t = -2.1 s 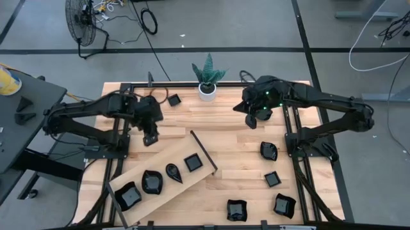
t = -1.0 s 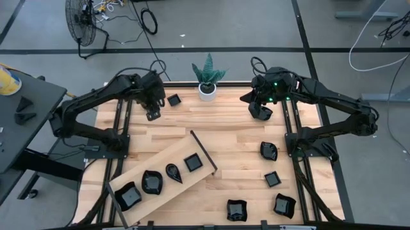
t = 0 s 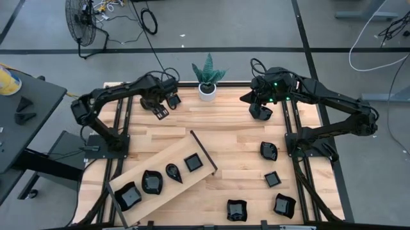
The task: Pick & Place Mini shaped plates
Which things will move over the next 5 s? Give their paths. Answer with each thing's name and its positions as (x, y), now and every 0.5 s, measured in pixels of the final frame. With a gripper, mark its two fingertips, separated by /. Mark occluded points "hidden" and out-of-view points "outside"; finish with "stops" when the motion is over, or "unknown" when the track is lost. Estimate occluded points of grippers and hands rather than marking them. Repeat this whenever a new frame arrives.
robot's left gripper: (152, 103)/(158, 110) (151, 105)/(156, 113) (152, 107)/(157, 113) (151, 105)/(156, 112) (153, 108)/(156, 112) (155, 110)/(155, 111) (153, 111)/(153, 112) (160, 106)/(160, 106) (168, 102)/(168, 102) (168, 109)/(168, 109) (167, 142)/(167, 142)

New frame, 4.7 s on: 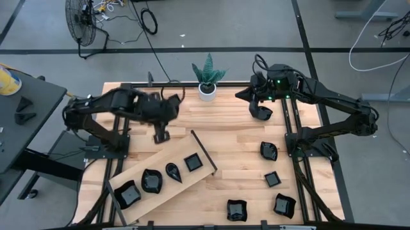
robot's left gripper: (170, 122)/(170, 122) (164, 149)/(164, 149) (150, 169)/(150, 169) (146, 182)/(146, 182) (147, 190)/(147, 190) (147, 189)/(147, 189) (148, 189)/(148, 189) (148, 189)/(148, 189) (149, 192)/(149, 192) (146, 192)/(146, 197) (150, 187)/(151, 194)

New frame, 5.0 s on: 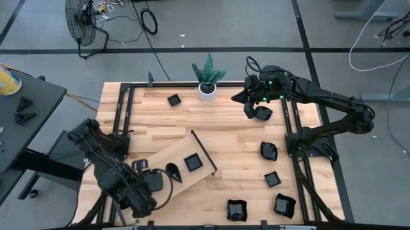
robot's left gripper: (150, 187)/(151, 194) (164, 166)/(164, 171) (170, 127)/(173, 132) (172, 112)/(178, 122) (176, 109)/(181, 118) (173, 97)/(179, 104) (168, 84)/(174, 89) (170, 85)/(176, 91) (173, 97)/(178, 103) (176, 103)/(181, 109) (176, 102)/(180, 109)

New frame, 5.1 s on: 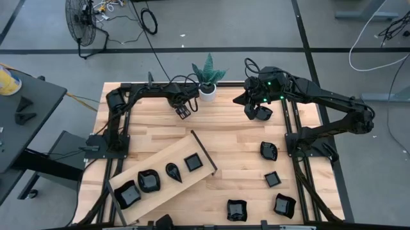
small black square dish: (174, 100) (174, 100) (174, 100) hidden hidden (186, 111) (188, 124) (190, 145) (194, 154) (193, 160) (194, 161)
robot's left gripper: (175, 102)/(180, 109) (177, 105)/(179, 108) (177, 106)/(178, 106) (177, 103)/(177, 103) (179, 94)/(179, 94) (183, 105)/(183, 105) (182, 129)/(182, 129) (184, 148)/(184, 148) (188, 156)/(188, 156) (187, 162)/(187, 162) (188, 162)/(188, 162)
robot's right gripper: (233, 101)/(233, 101) (233, 101)/(233, 101) (233, 101)/(233, 101) (233, 101)/(233, 101) (233, 101)/(233, 101) (234, 102)/(235, 102) (243, 103)/(243, 103) stops

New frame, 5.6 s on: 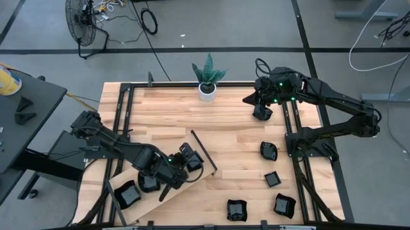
robot's left gripper: (188, 163)/(188, 163) (189, 162)/(186, 164) (186, 167)/(182, 170) (186, 163)/(183, 165) (186, 162)/(183, 164) (188, 162)/(184, 165) (188, 162)/(186, 163) (189, 155)/(188, 157) (188, 129)/(187, 136) (183, 129)/(181, 138) (165, 127)/(165, 130)
robot's right gripper: (243, 101)/(243, 101) (242, 99)/(242, 99) (242, 100)/(242, 99) (242, 100)/(242, 99) (242, 99)/(242, 99) (241, 99)/(241, 99) (241, 99)/(241, 99) (242, 99)/(242, 99) (243, 101)/(243, 101) (249, 106)/(249, 106) (258, 106)/(258, 106)

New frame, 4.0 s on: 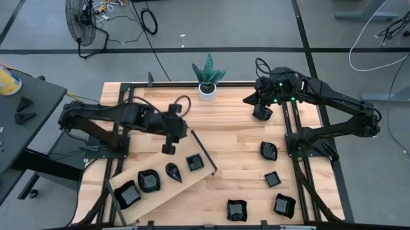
robot's left gripper: (188, 129)/(187, 136) (183, 129)/(181, 138) (165, 127)/(165, 130) (157, 121)/(157, 122) (150, 119)/(150, 120) stops
robot's right gripper: (243, 101)/(243, 101) (249, 106)/(249, 106) (258, 106)/(258, 106) (263, 124)/(263, 124) (261, 130)/(265, 124) (254, 124)/(259, 117) (256, 121)/(259, 113) (256, 120)/(260, 113) (258, 119)/(258, 117) (258, 118)/(258, 118) (251, 115)/(251, 115)

